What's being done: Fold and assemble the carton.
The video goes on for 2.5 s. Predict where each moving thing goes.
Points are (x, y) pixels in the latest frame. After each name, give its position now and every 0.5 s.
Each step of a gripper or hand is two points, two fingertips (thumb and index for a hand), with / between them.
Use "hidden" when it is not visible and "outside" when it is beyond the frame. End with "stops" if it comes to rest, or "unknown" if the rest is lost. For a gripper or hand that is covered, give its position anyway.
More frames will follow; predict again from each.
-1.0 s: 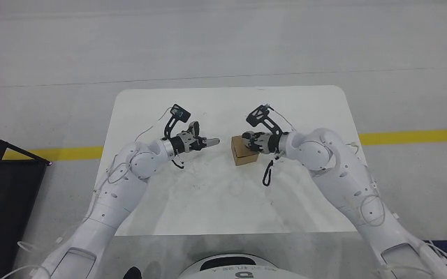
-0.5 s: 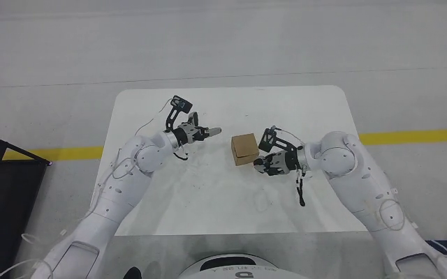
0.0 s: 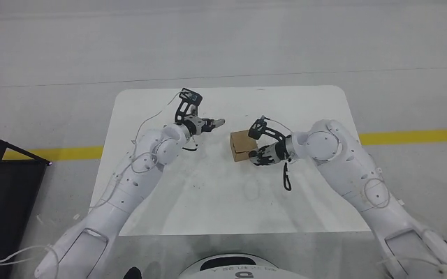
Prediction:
brown cardboard carton: (244, 145) (243, 143) (244, 144) (250, 153) (255, 157) (257, 158)
hand on the left: (196, 107)/(224, 120) (198, 107)/(227, 119) (207, 115)/(232, 126) (216, 130)/(237, 146) (220, 138)/(240, 157) (206, 129)/(231, 145)
hand on the right: (249, 155)/(255, 158) (253, 152)/(258, 155) (262, 148)/(267, 152) (268, 149)/(273, 153) (271, 147)/(277, 151) (288, 136)/(280, 141)
robot's left gripper: (196, 109)/(225, 122) (197, 105)/(228, 120) (205, 108)/(235, 128) (217, 125)/(240, 152) (220, 132)/(242, 162) (200, 117)/(228, 142)
robot's right gripper: (249, 160)/(249, 160) (249, 158)/(249, 158) (261, 154)/(262, 153) (265, 154)/(265, 154) (270, 151)/(271, 150) (284, 135)/(288, 134)

